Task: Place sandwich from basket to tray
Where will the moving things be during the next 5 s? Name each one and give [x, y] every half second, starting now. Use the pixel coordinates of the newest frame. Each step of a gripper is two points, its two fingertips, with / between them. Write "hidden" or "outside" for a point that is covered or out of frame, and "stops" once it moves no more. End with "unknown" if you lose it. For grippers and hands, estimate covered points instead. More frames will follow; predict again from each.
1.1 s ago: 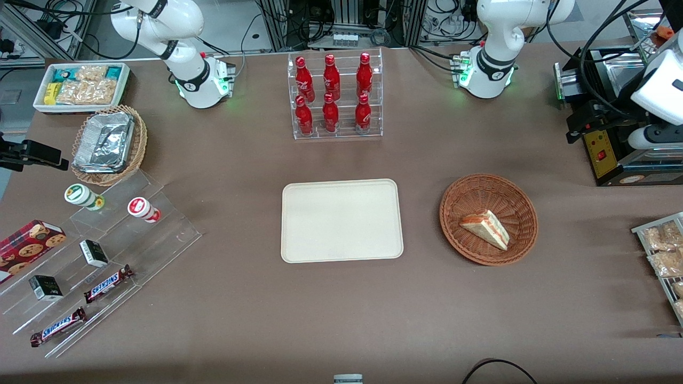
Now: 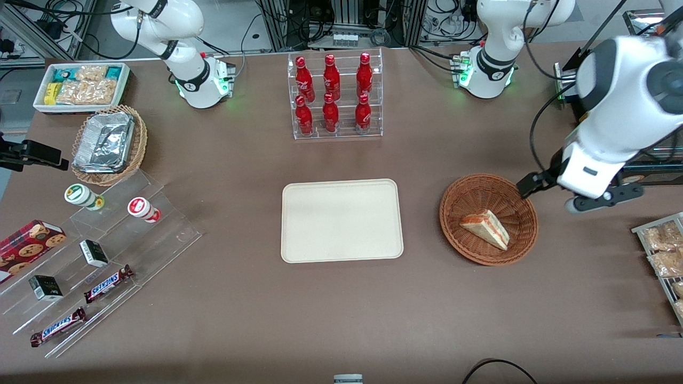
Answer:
triangular sandwich: [486, 228] [486, 228] [486, 228] [486, 228] [473, 227] [449, 225] [424, 224] [380, 222] [339, 221] stops
gripper: [523, 196]/[558, 186] [486, 222]/[508, 204] [482, 226]/[501, 207] [478, 232]/[495, 213] [482, 231]/[488, 224] [487, 209]/[491, 206] [424, 207]/[429, 205] [356, 195]/[361, 195] [335, 207]/[339, 207] [336, 208]/[341, 209] [323, 207]/[345, 209]

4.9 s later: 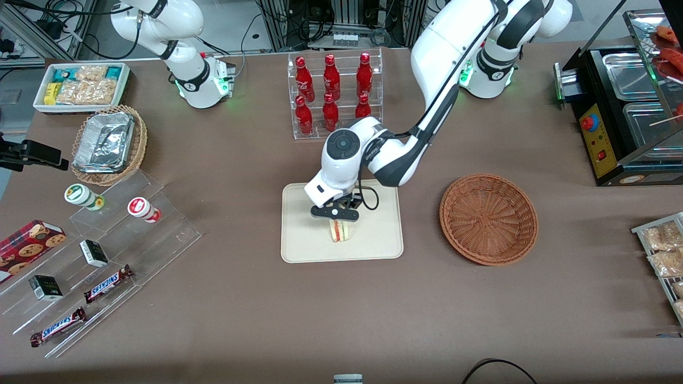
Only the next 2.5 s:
gripper: [326, 207]/[344, 210] [335, 190]/[369, 189] [433, 173]/[473, 166] [527, 145]/[572, 143] [579, 136]/[626, 139] [577, 144]/[625, 146]

